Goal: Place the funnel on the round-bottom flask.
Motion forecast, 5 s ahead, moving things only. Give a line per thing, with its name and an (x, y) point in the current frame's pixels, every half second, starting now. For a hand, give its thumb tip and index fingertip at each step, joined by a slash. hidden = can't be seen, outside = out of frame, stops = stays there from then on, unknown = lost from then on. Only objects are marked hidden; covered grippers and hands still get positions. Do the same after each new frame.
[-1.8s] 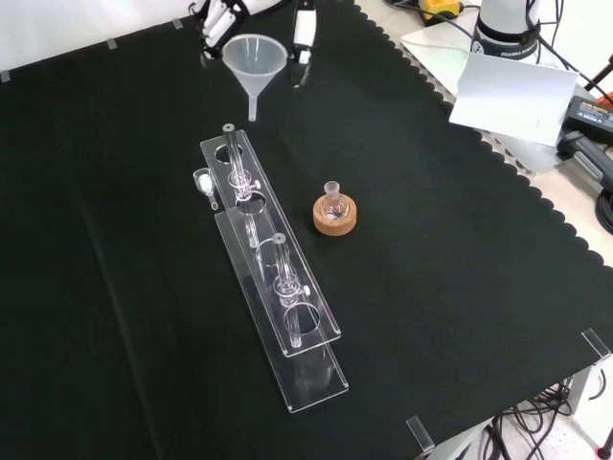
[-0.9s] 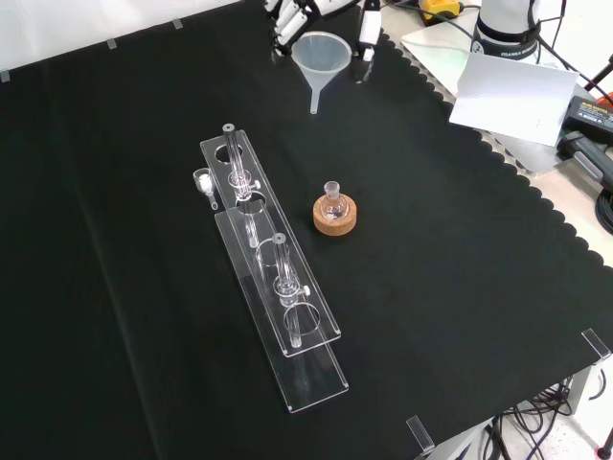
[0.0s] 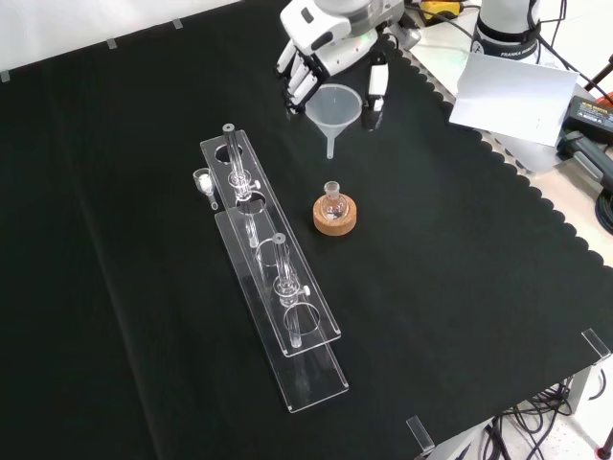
translucent plastic funnel: (333, 111) (329, 121) (329, 126) (328, 131) (327, 136) (329, 138) (332, 139) (334, 146) (336, 152) stops
white five-fingered robot hand: (370, 127)/(292, 117) (365, 135)/(288, 126) (364, 140)/(288, 131) (363, 145)/(287, 137) (362, 149)/(286, 143) (365, 151)/(290, 146) (368, 152)/(293, 148) (370, 158)/(295, 157) (371, 163)/(297, 164) stops

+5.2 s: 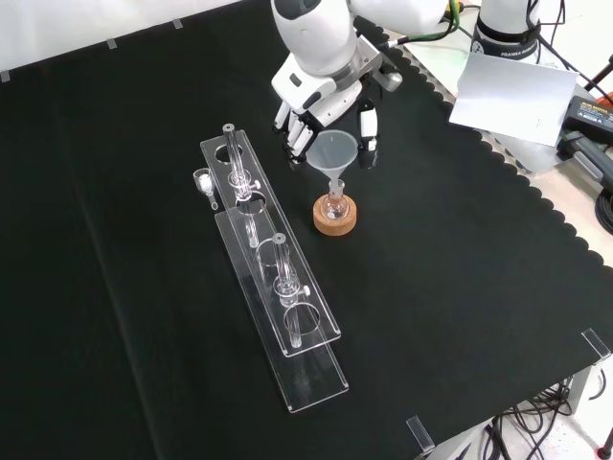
white five-fingered robot hand: (367, 166)/(294, 167) (367, 168)/(295, 170) (367, 169)/(295, 171) (365, 169)/(293, 172) (365, 170)/(293, 176) (367, 172)/(295, 179) (368, 171)/(296, 179) (369, 171)/(296, 178) (369, 171)/(297, 178) (372, 169)/(294, 175) (376, 166)/(290, 171)

